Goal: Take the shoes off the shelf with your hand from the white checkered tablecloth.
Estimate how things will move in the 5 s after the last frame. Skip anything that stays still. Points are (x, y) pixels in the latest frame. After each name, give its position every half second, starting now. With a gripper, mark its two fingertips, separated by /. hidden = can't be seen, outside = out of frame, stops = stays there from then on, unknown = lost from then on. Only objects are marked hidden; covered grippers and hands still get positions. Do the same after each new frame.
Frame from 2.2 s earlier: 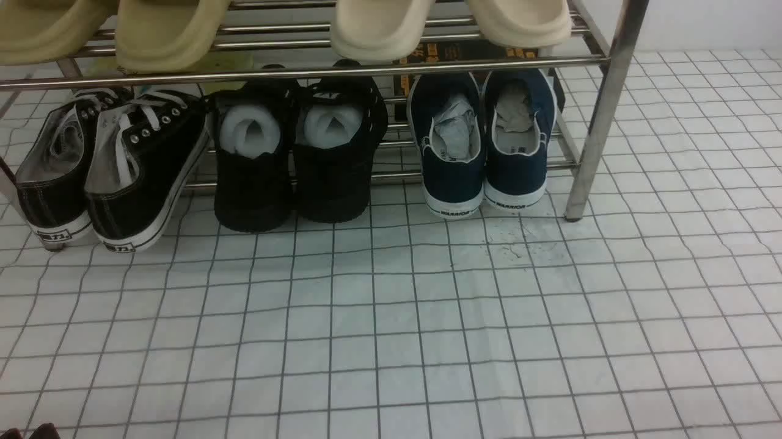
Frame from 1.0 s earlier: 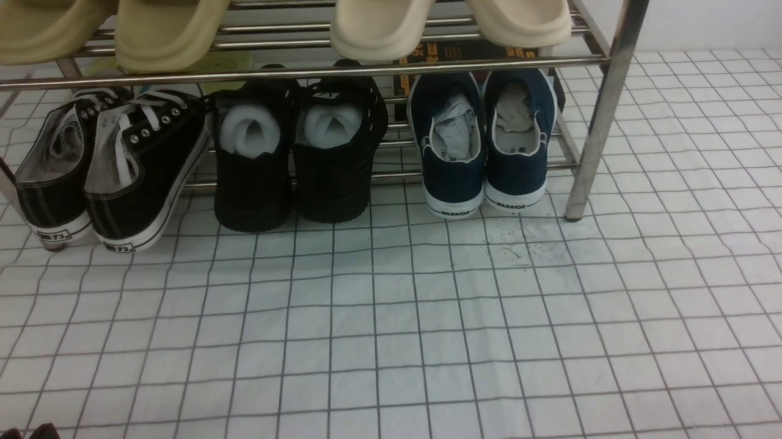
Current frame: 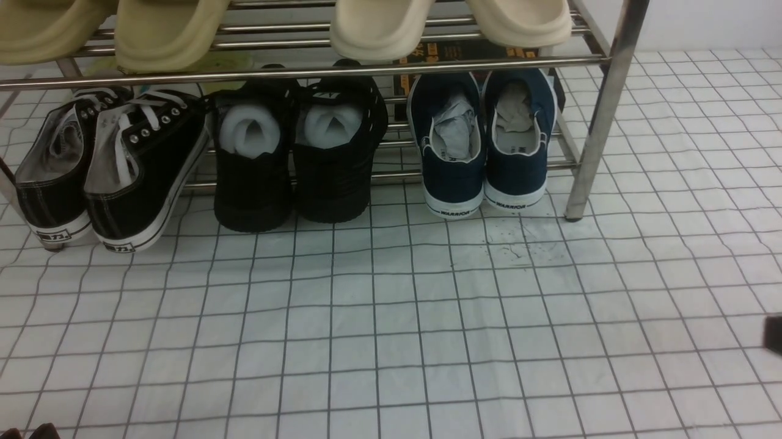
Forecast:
navy slip-on shoe: (447, 141) (447, 141) (447, 141) (450, 152) (453, 163) (469, 240) (451, 309) (429, 307) (425, 323) stops
navy slip-on shoe: (519, 137) (519, 137) (519, 137) (519, 137) (519, 137) (519, 137) (519, 137) (519, 137) (519, 137) (518, 139) (524, 159)
robot's right gripper: (768, 338)/(770, 339) (572, 247)/(577, 246) (425, 160)/(459, 150) (407, 173)/(439, 162) (430, 174)/(435, 172) (477, 285)/(482, 281) (430, 301)/(434, 298) (388, 324)/(422, 309) (488, 149)/(495, 147) (448, 162)/(497, 147) (490, 168)/(494, 166)

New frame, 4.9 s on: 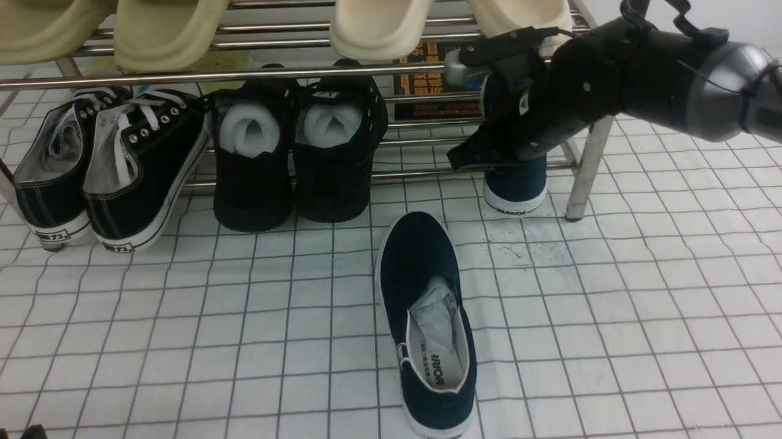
navy slip-on shoe: (517, 143) (543, 218) (536, 264) (518, 278) (508, 296) stops
robot's right gripper: (481, 164)/(488, 162) (520, 253)/(525, 250) (515, 275)/(518, 273) (492, 297)/(503, 290) (552, 235)/(567, 226) (747, 204)/(747, 204) (725, 250)/(726, 250) (712, 277)/(713, 276) outside outside outside

